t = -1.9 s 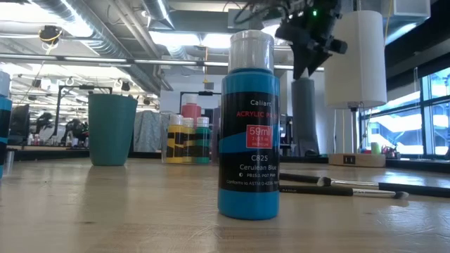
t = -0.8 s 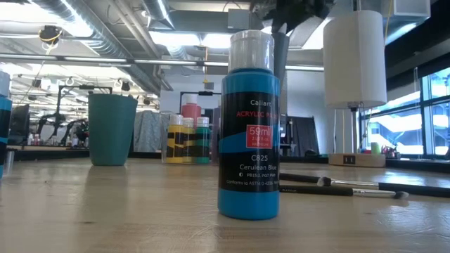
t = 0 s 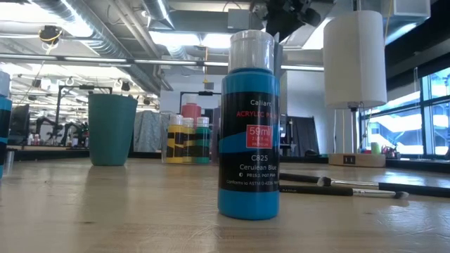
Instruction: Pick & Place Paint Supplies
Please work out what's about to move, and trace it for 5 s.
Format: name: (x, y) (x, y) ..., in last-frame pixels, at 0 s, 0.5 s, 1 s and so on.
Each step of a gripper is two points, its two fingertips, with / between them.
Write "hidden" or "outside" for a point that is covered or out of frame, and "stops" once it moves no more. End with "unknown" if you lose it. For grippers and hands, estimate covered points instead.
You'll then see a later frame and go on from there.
gray paint bottle: (270, 72) (265, 77) hidden hidden hidden (276, 110) (279, 110) (282, 112) (283, 116) (287, 116) (287, 106)
clear plastic bin with paint bottles: (218, 139) (218, 139) (218, 139) (218, 139) (226, 139) (234, 139) (239, 139) (243, 139) (245, 139) (251, 140) (252, 140)
robot's right gripper: (265, 38)/(272, 41) (260, 47)/(267, 49) (258, 62)/(265, 63) (256, 73)/(263, 74) (267, 79)/(274, 79) (266, 78)/(273, 78) (269, 80)/(276, 80) (271, 80)/(278, 80) (275, 88)/(281, 87) (274, 88)/(279, 88) (279, 85)/(285, 84)

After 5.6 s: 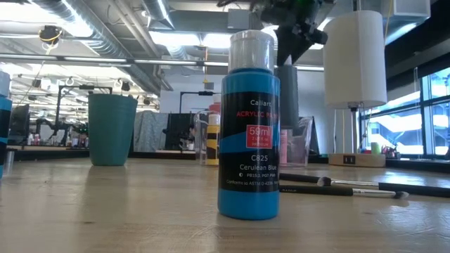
robot's right gripper: (280, 62)/(286, 63) (303, 41)/(309, 44) (275, 0)/(279, 7) (258, 20)/(262, 25) (253, 39)/(257, 43) (249, 56)/(254, 59) (247, 61)/(252, 63) (245, 73)/(250, 75) (242, 84)/(247, 86) stops

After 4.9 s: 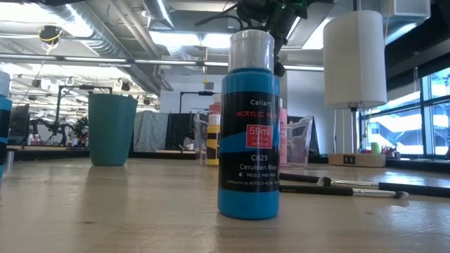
robot's right gripper: (242, 86)/(247, 88) (241, 95)/(246, 96) (240, 98)/(244, 100) (236, 97)/(241, 99) (236, 97)/(241, 99) (235, 100)/(240, 102) (234, 100)/(241, 102) (235, 100)/(244, 102) (243, 89)/(252, 92) (249, 67)/(257, 72) (284, 40)/(289, 55)

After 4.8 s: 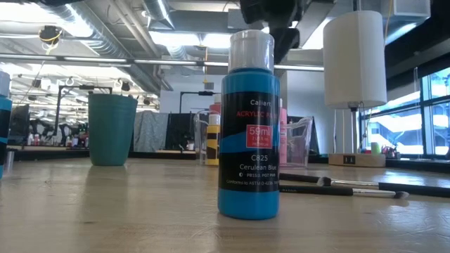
robot's right gripper: (271, 46)/(275, 59) (302, 41)/(305, 54) (332, 38)/(339, 57) (325, 88)/(337, 106) (322, 114)/(337, 124) (323, 136)/(337, 142) (333, 149)/(345, 153) (326, 152)/(339, 155) (331, 172)/(343, 173) (336, 178)/(347, 179) (335, 178)/(346, 179)

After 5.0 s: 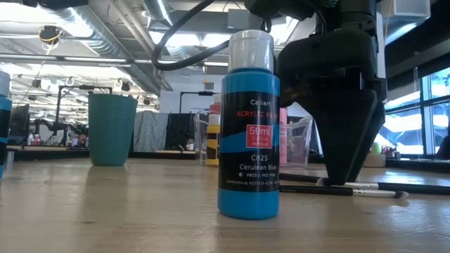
robot's right gripper: (335, 178)/(346, 179) (333, 177)/(342, 178) (330, 178)/(340, 177) (334, 184)/(344, 183) (333, 192)/(343, 189) (334, 192)/(342, 188) (330, 190)/(338, 187) (323, 188)/(332, 186) (337, 188)/(347, 185) (333, 186)/(346, 184) (324, 186)/(335, 184)

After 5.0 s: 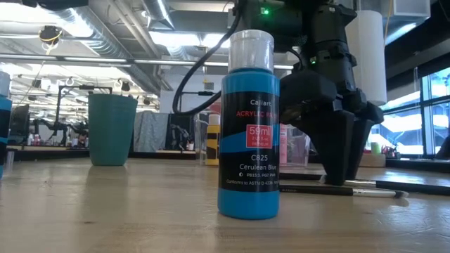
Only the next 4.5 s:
black-handled paintbrush: (389, 186) (389, 186) (389, 185) (388, 185) (384, 162) (355, 95) (280, 30) hidden hidden hidden
robot's left gripper: (88, 3)/outside (88, 3)/outside (88, 3)/outside (88, 3)/outside (88, 3)/outside (88, 2)/outside outside outside outside outside
robot's right gripper: (324, 186)/(335, 184) (319, 185)/(329, 184) (316, 185)/(326, 183) (324, 184)/(326, 184) (325, 176)/(325, 176) (317, 84)/(317, 84) (247, 3)/(247, 3) outside outside outside

